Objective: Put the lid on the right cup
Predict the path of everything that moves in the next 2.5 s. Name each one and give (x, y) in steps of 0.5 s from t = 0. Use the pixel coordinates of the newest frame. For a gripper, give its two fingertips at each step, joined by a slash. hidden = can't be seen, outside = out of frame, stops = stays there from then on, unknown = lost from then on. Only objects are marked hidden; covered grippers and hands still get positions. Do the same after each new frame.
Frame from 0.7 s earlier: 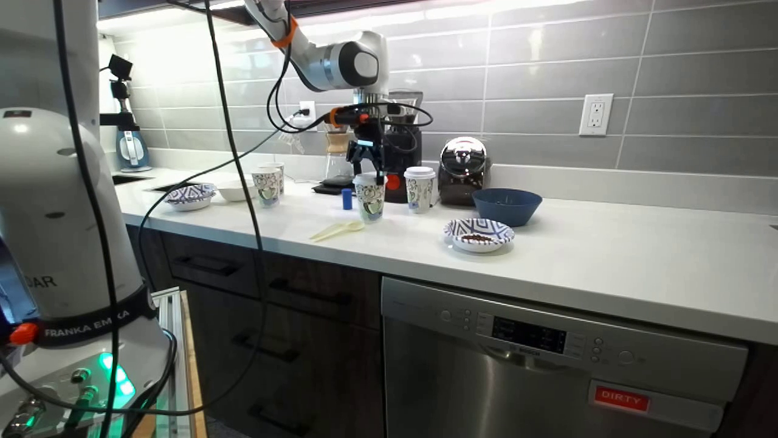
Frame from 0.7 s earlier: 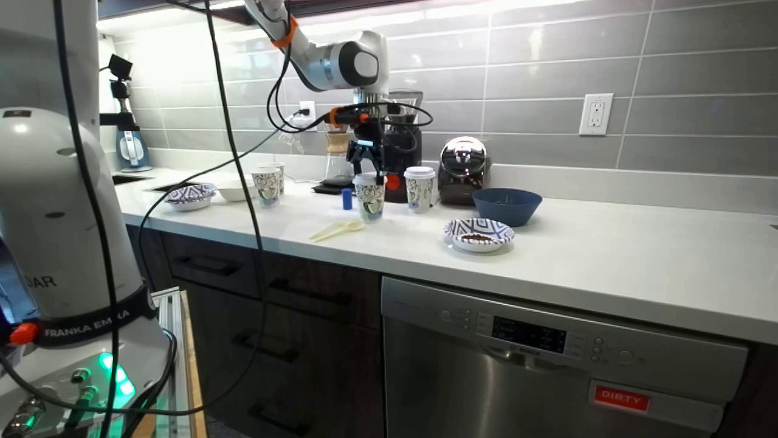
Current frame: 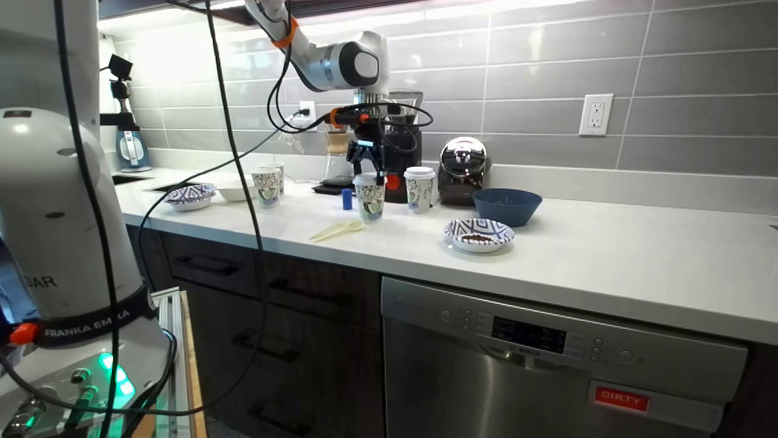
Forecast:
gripper: (380, 185)/(359, 180) (381, 181)/(360, 177) (381, 179)/(360, 174) (380, 167)/(358, 164) (377, 138)/(353, 138) (363, 101)/(335, 103)

